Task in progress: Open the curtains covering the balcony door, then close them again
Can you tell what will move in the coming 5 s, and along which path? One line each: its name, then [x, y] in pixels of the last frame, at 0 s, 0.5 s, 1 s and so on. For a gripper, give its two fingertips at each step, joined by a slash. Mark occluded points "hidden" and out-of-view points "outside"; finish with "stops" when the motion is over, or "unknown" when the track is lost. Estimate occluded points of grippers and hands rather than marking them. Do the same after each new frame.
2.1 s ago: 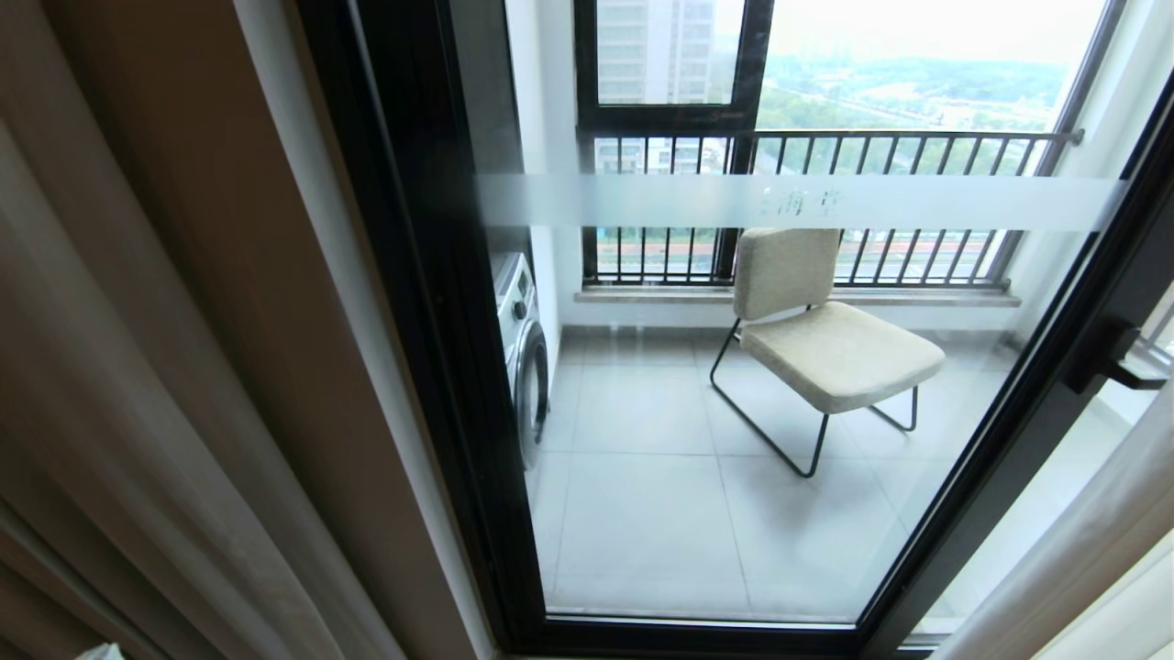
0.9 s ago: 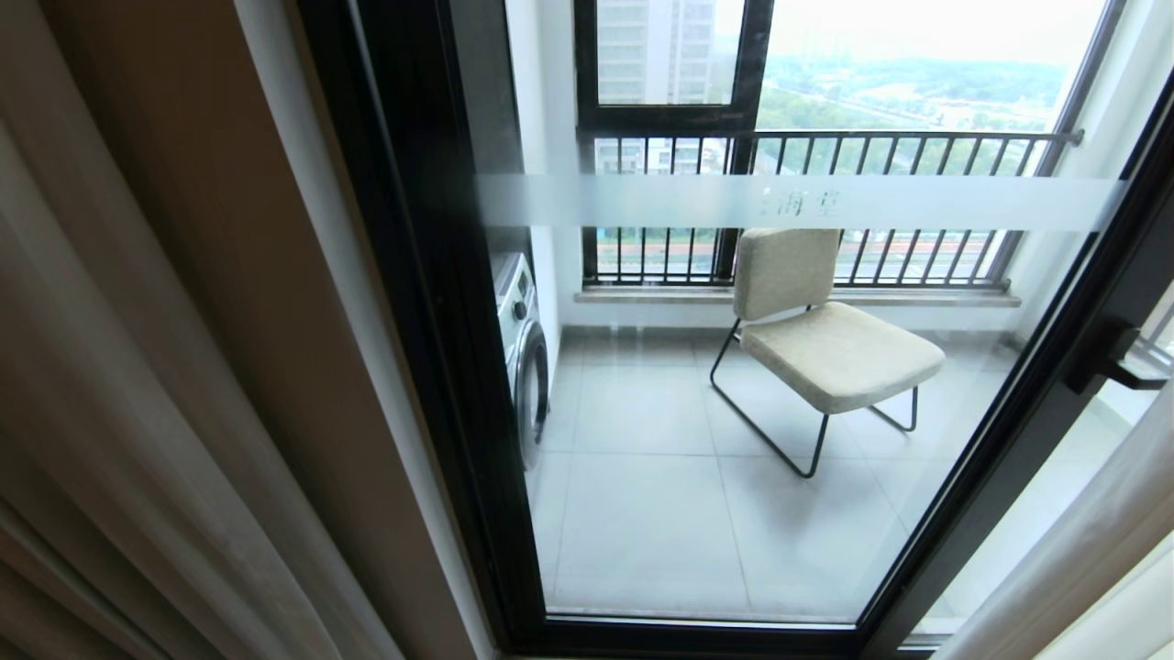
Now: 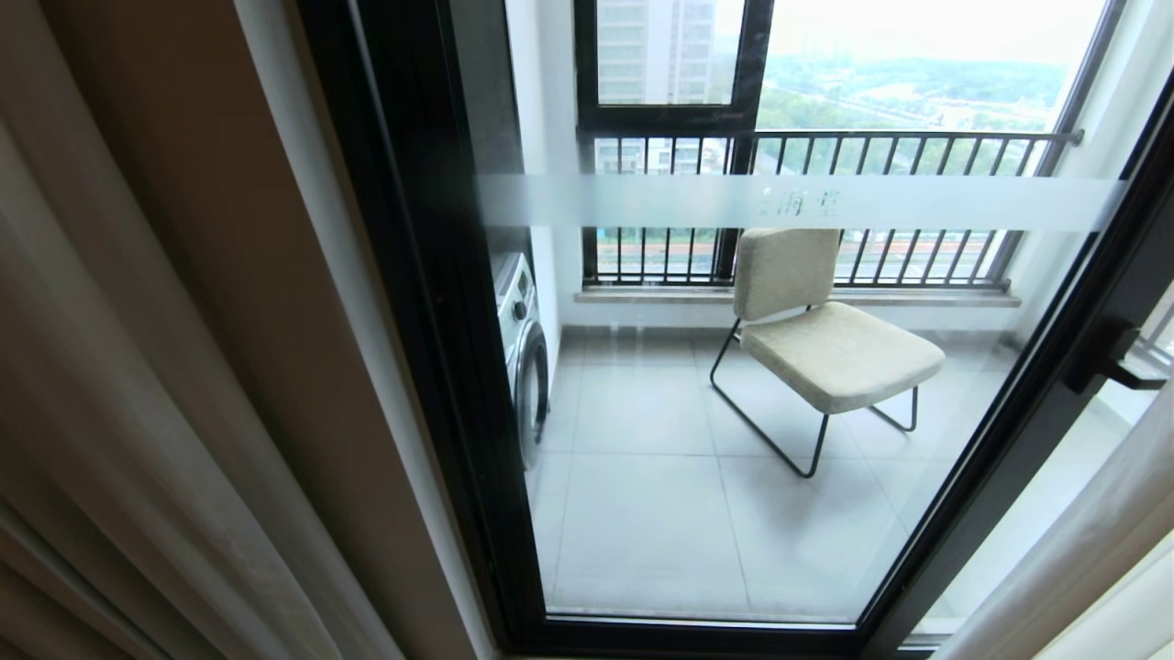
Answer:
beige curtain: [134, 414] [134, 414] [134, 414] [134, 414] [131, 418] [119, 451] [101, 508] [89, 544] [86, 556] stops
beige curtain: [1097, 566] [1097, 566] [1097, 566] [1097, 566] [1096, 564] [1089, 547] [1074, 500] [1053, 435] [1048, 416] stops

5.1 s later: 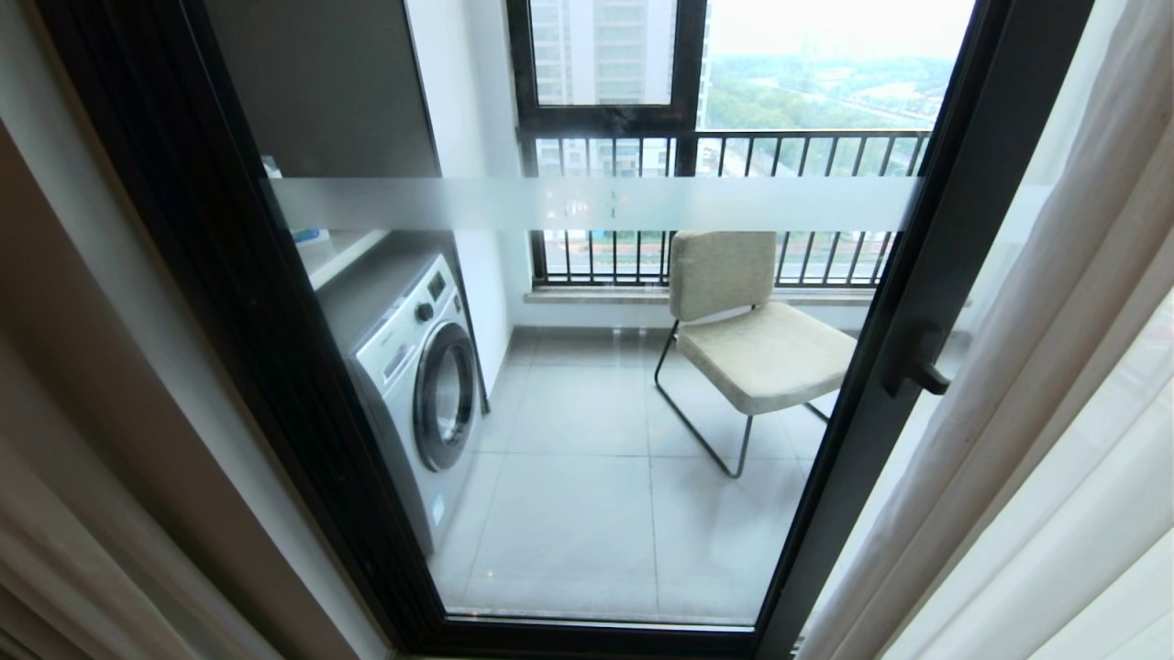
right gripper: outside outside outside outside outside [1093, 240]/[1172, 213] [1068, 191]/[1161, 170] [1042, 137]/[1149, 124] [1047, 132]/[1133, 124] [1087, 123]/[1105, 119] [1101, 120]/[1114, 116]

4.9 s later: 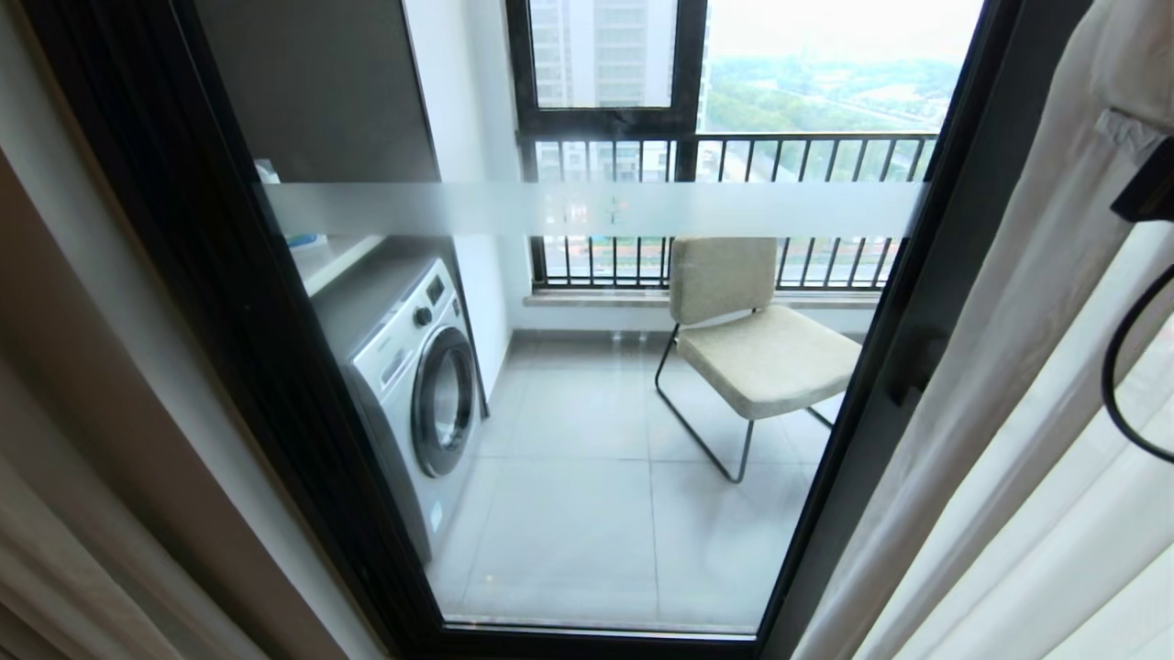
beige curtain: [83, 561] [81, 564] [78, 569] [74, 575] [67, 591] [57, 606] [48, 619] [38, 628] [29, 637] [22, 643] hidden
beige curtain: [1042, 407] [1040, 402] [1033, 397] [1025, 392] [1014, 385] [1030, 399] [1053, 427] [1064, 466] [1076, 506] [1088, 537] [1101, 554]
right gripper: [1101, 119]/[1113, 115] [1104, 126]/[1117, 122] [1111, 126]/[1124, 122] [1118, 125]/[1130, 121] [1128, 123]/[1141, 119] outside outside outside outside outside outside

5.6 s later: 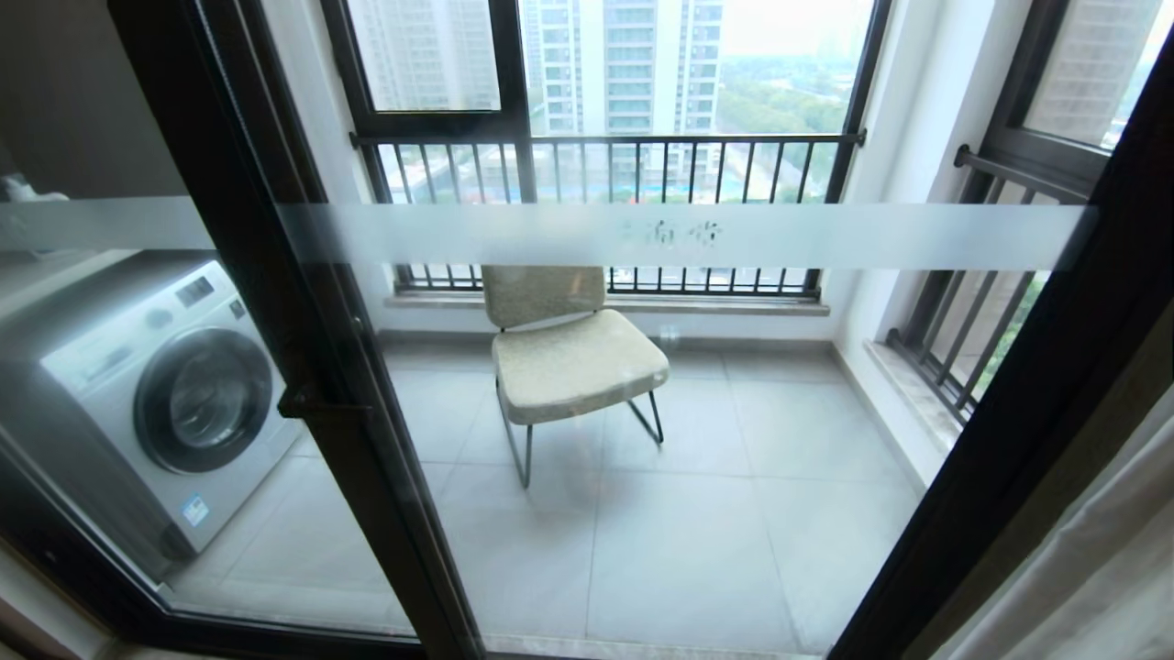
beige curtain: [1115, 574] [1110, 569] [1119, 579] [1122, 584] [1137, 607] [1147, 620] [1146, 618] [1143, 612] [1144, 614] [1147, 619] [1138, 607]

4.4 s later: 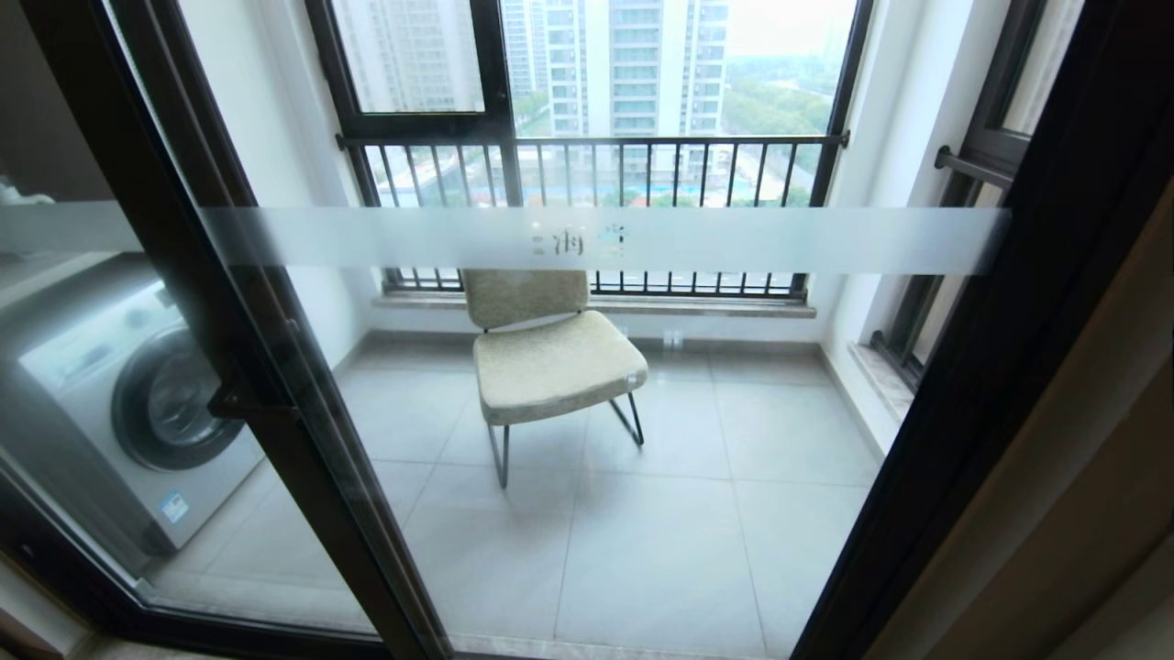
beige curtain: [1147, 620] [1141, 610] [1128, 594] [1111, 573] [1106, 563] [1106, 563] [1106, 563] [1112, 571] [1119, 583] stops

